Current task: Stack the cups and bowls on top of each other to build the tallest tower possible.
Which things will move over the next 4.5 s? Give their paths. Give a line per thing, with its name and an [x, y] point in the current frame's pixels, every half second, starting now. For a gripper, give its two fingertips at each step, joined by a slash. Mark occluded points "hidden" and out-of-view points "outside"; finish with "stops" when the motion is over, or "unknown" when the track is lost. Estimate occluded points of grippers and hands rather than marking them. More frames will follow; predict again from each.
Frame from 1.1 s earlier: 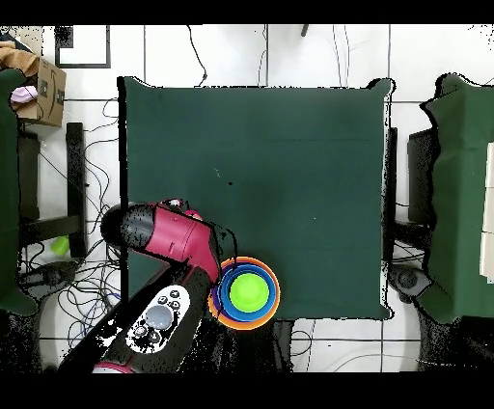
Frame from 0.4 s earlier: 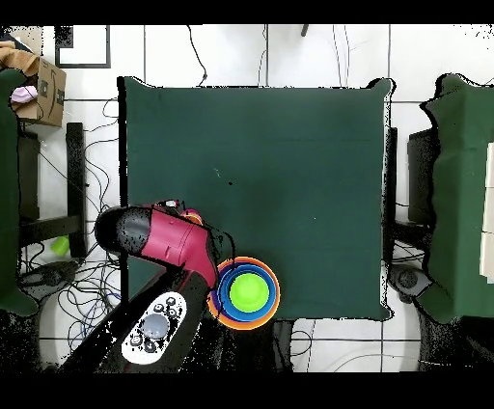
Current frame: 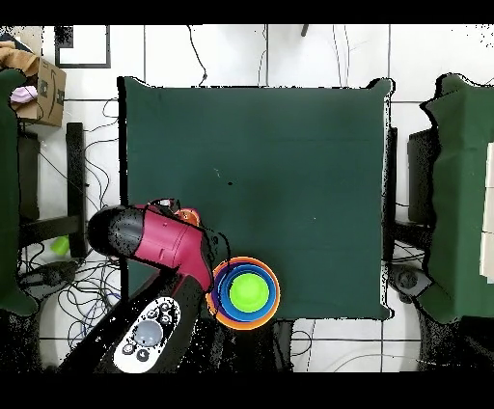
gripper: [184, 218]/[184, 218] [185, 208]/[185, 208] [187, 207]/[187, 207] [189, 207]/[189, 207] [195, 205]/[196, 212] [196, 202]/[199, 217] [195, 200]/[197, 216] [222, 194]/[222, 211] [273, 198]/[272, 215] [297, 208]/[295, 225]

